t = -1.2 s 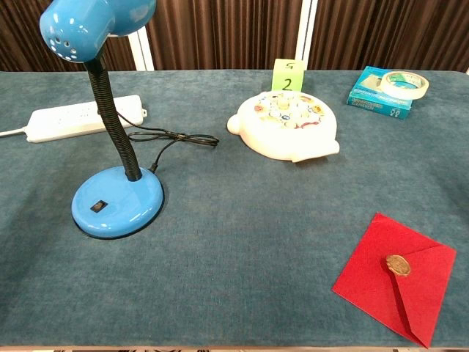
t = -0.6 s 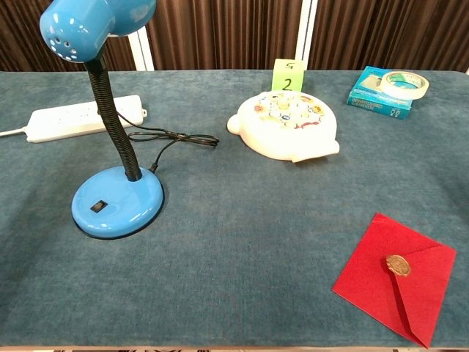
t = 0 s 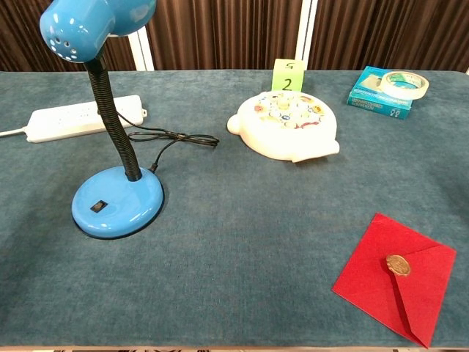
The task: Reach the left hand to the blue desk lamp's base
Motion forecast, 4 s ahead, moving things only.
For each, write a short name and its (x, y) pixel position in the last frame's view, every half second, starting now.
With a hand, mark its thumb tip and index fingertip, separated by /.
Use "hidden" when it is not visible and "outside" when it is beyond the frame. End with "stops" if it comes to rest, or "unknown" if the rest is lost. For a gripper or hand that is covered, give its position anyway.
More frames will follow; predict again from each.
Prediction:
left robot hand: outside (23, 215)/(73, 160) (49, 243)/(97, 198) (47, 243)/(94, 200) (49, 242)/(96, 198) (52, 244)/(100, 203) outside outside outside

